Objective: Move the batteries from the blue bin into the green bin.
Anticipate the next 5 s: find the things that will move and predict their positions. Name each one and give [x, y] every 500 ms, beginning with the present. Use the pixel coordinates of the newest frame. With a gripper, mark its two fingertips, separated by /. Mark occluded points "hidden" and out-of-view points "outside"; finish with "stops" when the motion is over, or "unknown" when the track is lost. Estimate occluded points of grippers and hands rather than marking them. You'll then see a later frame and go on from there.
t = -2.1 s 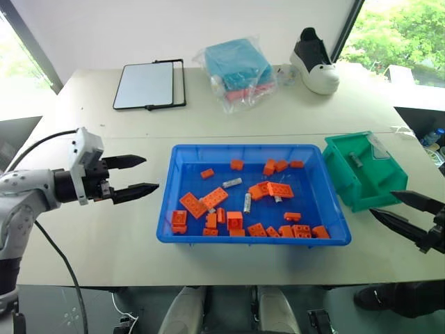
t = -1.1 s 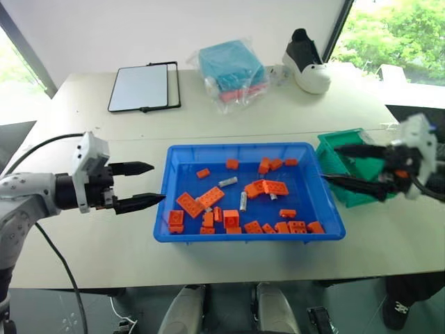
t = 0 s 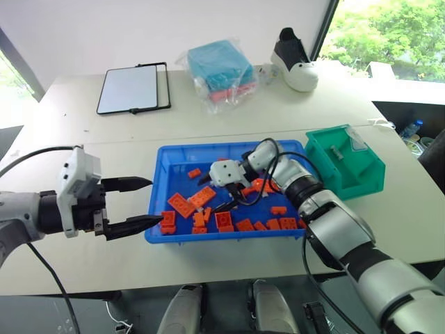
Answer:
silver battery: [196, 205] [192, 205] [190, 205] [189, 206] [191, 204] [196, 200] [200, 196] [200, 196] [201, 196] [200, 196] [195, 201]
long orange brick: [202, 197] [194, 193] [176, 173] stops
orange cube brick: [223, 220] [220, 217] [220, 217] [218, 217] [218, 215] [218, 211] [218, 206] [220, 206] [220, 206] [226, 204] [227, 204]
small orange brick: [194, 173] [192, 172] [200, 166] [198, 166] [198, 166] hidden [197, 167] stops
small orange brick: [207, 214] [206, 212] [206, 212] [205, 213] [206, 215] [206, 216] [204, 216] [205, 216] [207, 216] [217, 214] [217, 213]
left gripper: [153, 182]/[164, 218] [155, 181]/[166, 215] [157, 175]/[166, 208] [154, 177]/[161, 209] [151, 174]/[159, 206] [151, 169]/[160, 201] [154, 166]/[163, 200] [154, 166]/[163, 199] [156, 164]/[165, 196] stops
right gripper: [197, 184]/[211, 212] [200, 184]/[207, 200] [201, 180]/[205, 190] [194, 195]/[193, 204] [188, 199]/[188, 213] [193, 195]/[189, 214] [202, 186]/[193, 205] [198, 193]/[192, 206] [201, 198]/[195, 208] [201, 200]/[199, 208] [202, 202]/[204, 208]

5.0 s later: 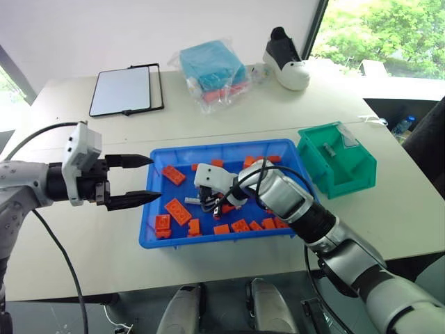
silver battery: [195, 201] [245, 193] [308, 184] [349, 180] hidden hidden [353, 180] hidden [346, 177] stops
silver battery: hidden hidden hidden [231, 186] [230, 185] [259, 157] [303, 116] hidden [336, 170] stops
silver battery: hidden hidden hidden [263, 189] [269, 187] [279, 186] [281, 187] [280, 187] hidden hidden hidden
long orange brick: hidden hidden hidden [266, 185] [275, 185] [290, 184] [292, 184] [291, 184] hidden hidden [288, 184]
orange cube brick: [227, 204] [228, 203] [229, 202] [231, 202] [230, 202] [232, 202] [233, 202] [233, 202] [231, 201] [224, 203] [213, 205]
square orange brick: hidden hidden hidden [243, 192] [248, 192] [256, 192] stops
square orange brick: hidden hidden hidden [250, 184] [255, 184] [264, 183] [266, 183] [265, 182] stops
left gripper: [154, 161]/[162, 194] [156, 162]/[165, 193] [158, 162]/[168, 192] [160, 162]/[171, 190] [159, 162]/[171, 191] [159, 159]/[172, 187] [163, 156]/[175, 184] [170, 155]/[181, 184] [169, 155]/[179, 183] [167, 153]/[177, 181] [165, 151]/[176, 180]
right gripper: [202, 202]/[204, 208] [235, 172]/[230, 184] [275, 134]/[260, 155] [259, 138]/[247, 164] [243, 175]/[235, 187] [264, 154]/[260, 162] [300, 130]/[293, 138] [281, 164]/[268, 175] [261, 190]/[246, 201] [251, 196]/[240, 205] [248, 197]/[241, 204]

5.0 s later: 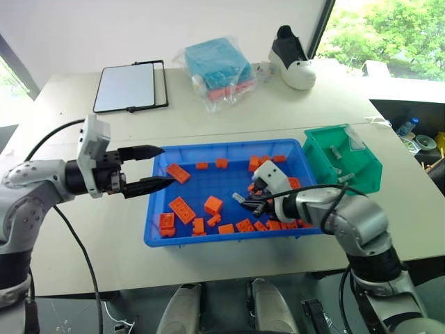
silver battery: [241, 200] [334, 142] [332, 158] hidden hidden hidden [333, 160] [332, 159] [332, 159] [331, 159] hidden
silver battery: hidden [281, 187] [277, 186] [279, 185] [272, 185] [266, 185] [268, 185] [268, 185] [268, 185] [271, 174] [301, 160]
square orange brick: [262, 182] [266, 182] [262, 182] [265, 182] [260, 182] [257, 181] [258, 181] [258, 181] [258, 181] [251, 180] [241, 178]
left gripper: [165, 151]/[176, 180] [168, 147]/[178, 175] [172, 145]/[181, 174] [174, 148]/[183, 177] [174, 150]/[183, 180] [175, 148]/[184, 178] [177, 147]/[186, 178] stops
right gripper: [248, 197]/[241, 204] [341, 143]/[333, 148] [342, 122]/[320, 141] [297, 152]/[294, 182] [278, 169]/[281, 186] [273, 174]/[268, 185] [273, 175]/[259, 188] [275, 178]/[259, 190] [273, 186]/[259, 193] [274, 176]/[266, 180] [305, 161]/[299, 165]

